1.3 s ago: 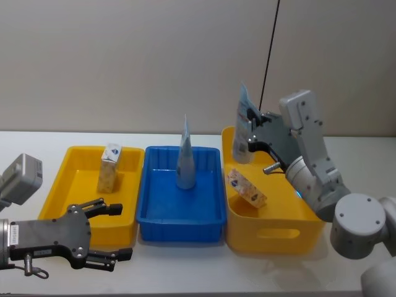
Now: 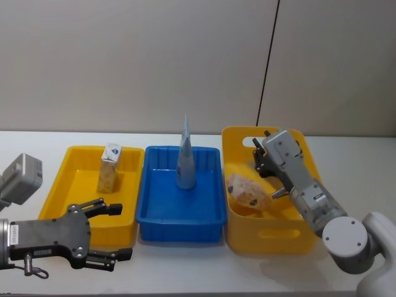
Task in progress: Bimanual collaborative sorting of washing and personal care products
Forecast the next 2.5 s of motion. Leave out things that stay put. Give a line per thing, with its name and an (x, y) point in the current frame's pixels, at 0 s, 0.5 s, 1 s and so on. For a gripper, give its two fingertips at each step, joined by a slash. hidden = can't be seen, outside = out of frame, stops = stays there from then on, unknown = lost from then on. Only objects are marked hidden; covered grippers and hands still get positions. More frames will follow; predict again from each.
orange and white patterned box: (247, 192) (250, 200) stops
robot's right gripper: (256, 139)/(265, 133) (245, 132)/(271, 115) (244, 114)/(282, 97) (258, 128)/(298, 116) (262, 171)/(300, 156) (260, 185)/(298, 167)

